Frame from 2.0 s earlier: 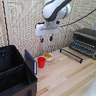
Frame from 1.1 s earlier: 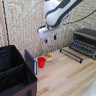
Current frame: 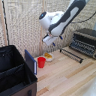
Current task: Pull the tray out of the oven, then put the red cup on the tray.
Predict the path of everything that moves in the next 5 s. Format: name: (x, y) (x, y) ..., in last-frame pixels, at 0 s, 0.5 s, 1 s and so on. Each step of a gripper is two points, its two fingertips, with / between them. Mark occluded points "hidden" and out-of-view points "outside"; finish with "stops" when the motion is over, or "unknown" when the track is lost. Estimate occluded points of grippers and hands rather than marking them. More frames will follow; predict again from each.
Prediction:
gripper: (61, 39)/(55, 44) (63, 39)/(58, 45) (64, 38)/(60, 44) (66, 38)/(62, 45) (71, 38)/(67, 44) (75, 40)/(71, 46) (79, 41)/(76, 47) (83, 42)/(79, 48) (82, 43)/(79, 48) (82, 43)/(81, 44) (79, 45)/(79, 45)

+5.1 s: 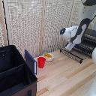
grey ridged oven tray: (87, 43) (84, 44) (82, 45) stops
gripper: (78, 45)/(78, 45) (74, 47)/(74, 47) (73, 47)/(71, 50) (72, 44)/(68, 49) (70, 37)/(65, 43) (68, 36)/(62, 41) (66, 36)/(59, 40) (62, 37)/(54, 41) (55, 41)/(47, 45) (51, 44)/(42, 46) (51, 51)/(42, 52)

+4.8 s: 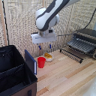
red cup: (42, 62) (42, 62) (41, 62) (41, 62) (41, 62) (40, 58) (41, 48) (46, 39) (53, 32) (61, 29) (68, 30)
gripper: (50, 47)/(42, 48) (51, 56)/(43, 58) (51, 63)/(42, 64) (50, 63)/(43, 64) (47, 62)/(45, 62) (44, 58)/(44, 58) (45, 49)/(45, 49) (50, 38)/(50, 38) (57, 32)/(57, 32) (65, 30)/(64, 30) (72, 31)/(72, 31)

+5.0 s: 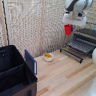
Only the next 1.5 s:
red cup: (68, 30) (75, 32) (78, 38) (78, 41)
gripper: (72, 31)/(72, 31) (78, 33)/(78, 33) (83, 39)/(83, 39) (83, 43)/(82, 43)

